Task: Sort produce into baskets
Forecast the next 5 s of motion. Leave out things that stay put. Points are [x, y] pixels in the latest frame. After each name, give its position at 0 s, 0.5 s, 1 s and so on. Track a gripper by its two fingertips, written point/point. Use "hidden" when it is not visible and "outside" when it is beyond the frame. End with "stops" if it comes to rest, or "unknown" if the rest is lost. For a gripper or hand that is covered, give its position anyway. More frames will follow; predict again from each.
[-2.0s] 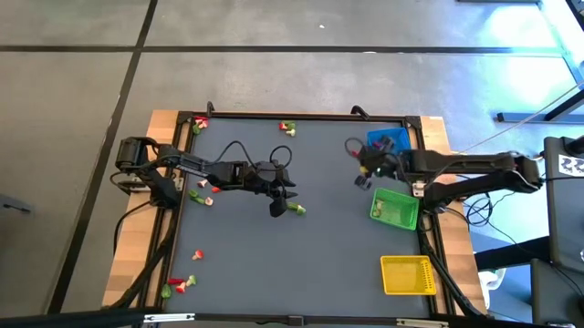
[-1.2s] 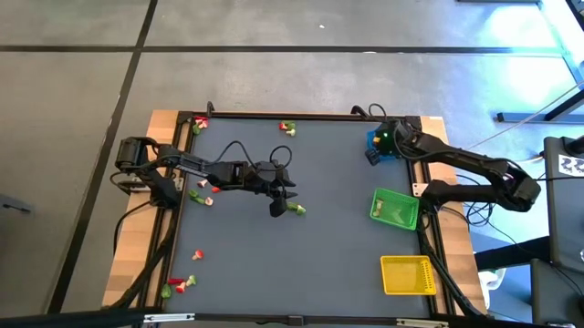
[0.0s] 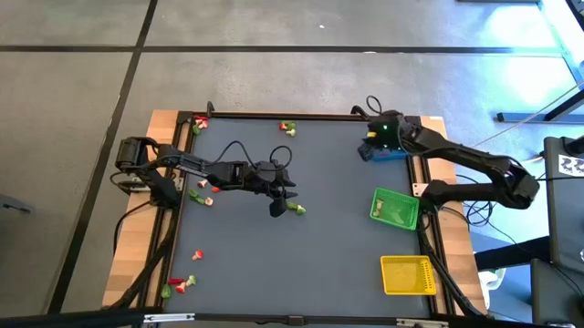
toy broccoli floret: [300, 210] [300, 210] [300, 210] [300, 210] [300, 209] [300, 208] [305, 206] [326, 198] [358, 201] [373, 206] [382, 210]
robot's right gripper: [362, 140]/[367, 135] [332, 169]/[335, 162] [316, 197]/[317, 189] [303, 209]/[303, 201] [301, 213]/[301, 206] [301, 211]/[301, 209] [304, 209]/[304, 208] [327, 202]/[327, 201] [361, 204]/[361, 203] [386, 214]/[386, 213] [388, 212]/[390, 210]

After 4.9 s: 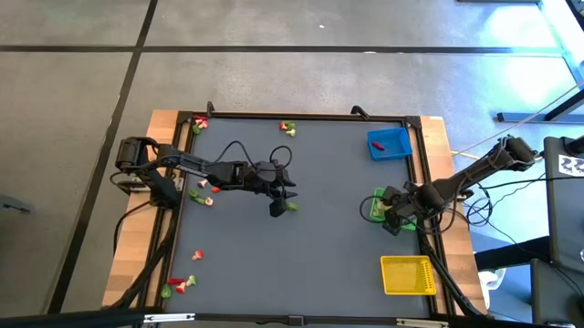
green toy vegetable: [291, 207] [291, 207] [291, 207] [291, 207] [294, 206] [302, 203] [310, 200] [314, 204] [316, 206] [329, 215] hidden
robot's left gripper: [296, 187]/[297, 195] [296, 186]/[297, 195] [294, 195]/[294, 204] [289, 199]/[289, 208] [292, 203]/[292, 211] [298, 205]/[298, 208] [313, 201]/[313, 205] [316, 205]/[316, 209] [317, 202]/[316, 211] [314, 202]/[313, 213] [310, 203]/[309, 213]
robot's right gripper: [389, 211]/[389, 210] [383, 214]/[387, 206] [351, 208]/[354, 199] [335, 211]/[337, 201] [329, 210]/[331, 201] [324, 213]/[326, 203] [317, 210]/[319, 200] [315, 208]/[316, 204] [317, 208]/[317, 206] [331, 218]/[331, 216] [356, 244]/[356, 242]

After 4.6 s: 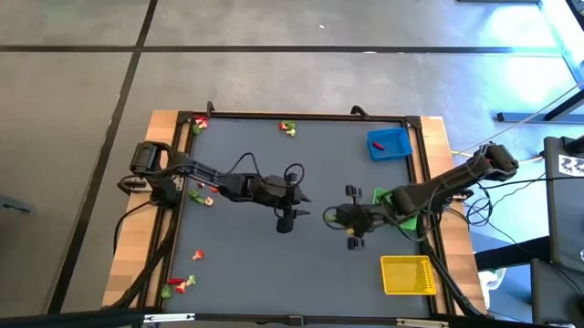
green toy vegetable: [332, 218] hidden hidden hidden hidden [393, 266] stops
robot's left gripper: [311, 203]/[310, 213] [310, 203]/[309, 213] [310, 203]/[309, 213] [310, 202]/[309, 213] [310, 202]/[308, 212] [278, 198]/[277, 208] [229, 188]/[231, 198] [219, 182]/[222, 190] [221, 184]/[224, 189] [219, 181]/[222, 186] [213, 188]/[216, 192]
robot's right gripper: [334, 222]/[334, 220] [364, 249]/[364, 248] [395, 271]/[395, 270] [404, 271]/[405, 268] [399, 277]/[401, 268] [353, 231]/[356, 221] [347, 211]/[350, 201] stops

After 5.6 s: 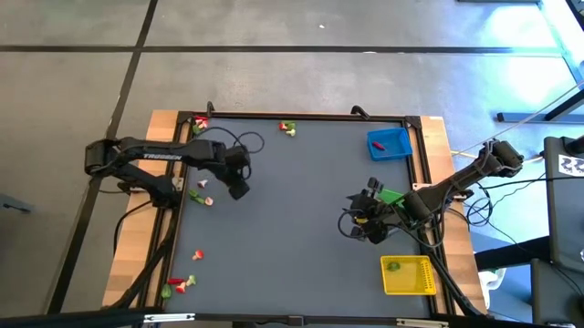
small red toy vegetable: hidden hidden [297, 185] [297, 185] [298, 185] [314, 179] hidden hidden hidden hidden hidden
robot's left gripper: [238, 180]/[239, 181] [287, 174]/[287, 176] [300, 185]/[300, 187] [301, 186]/[301, 188] [301, 185]/[300, 189] [289, 181]/[289, 191] [284, 180]/[285, 189] stops
robot's right gripper: [343, 209]/[347, 199] [328, 206]/[333, 194] [298, 201]/[302, 187] [294, 194]/[295, 187] [294, 189]/[295, 188] [311, 180]/[312, 178] [351, 156]/[352, 155] [373, 144]/[374, 143] [377, 143]/[378, 142] [378, 150]/[382, 147] [351, 144]/[356, 140]

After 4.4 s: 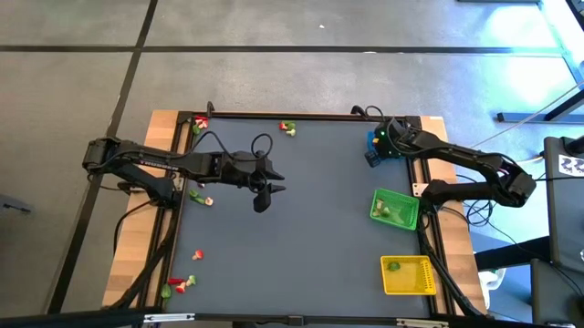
toy broccoli floret: [290, 132] [290, 132] [290, 132] [290, 132] hidden hidden hidden hidden hidden hidden [318, 190]
robot's left gripper: [284, 180]/[285, 188] [284, 180]/[286, 188] [283, 170]/[285, 178] [281, 163]/[285, 172] [285, 143]/[291, 153] [292, 129]/[299, 137] [288, 127]/[295, 133] [288, 134]/[293, 138] [293, 138]/[294, 140] [309, 151]/[310, 154] [320, 191]/[319, 194]
robot's right gripper: [379, 149]/[382, 148] [360, 143]/[366, 139] [326, 153]/[330, 147] [317, 169]/[320, 163] [317, 168]/[321, 162] [317, 168]/[321, 162] [317, 168]/[321, 162] [317, 168]/[321, 162] [317, 174]/[321, 168] [320, 188]/[322, 180] [321, 193]/[322, 184]

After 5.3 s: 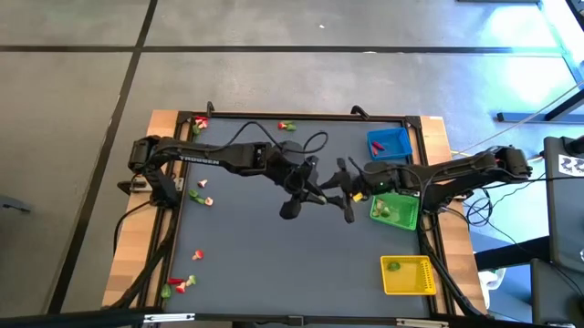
toy broccoli floret: [322, 199] [320, 205] [320, 206] [320, 203] [328, 197] [350, 184] [365, 178] hidden hidden hidden [381, 206]
robot's left gripper: [325, 199]/[323, 203] [323, 207]/[321, 210] [323, 206]/[321, 209] [325, 202]/[322, 210] [306, 183]/[303, 195] [305, 177]/[304, 188] [301, 182]/[301, 193] [296, 187]/[296, 197] [298, 190]/[297, 200] [300, 188]/[300, 198] [278, 197]/[280, 207]
robot's right gripper: [316, 201]/[315, 191] [315, 205]/[313, 194] [316, 211]/[314, 208] [315, 208]/[315, 208] [324, 197]/[324, 197] [347, 185]/[347, 184] [366, 181]/[366, 181] [381, 203]/[382, 203] [388, 214]/[389, 212] [380, 214]/[386, 208] [336, 186]/[341, 177]

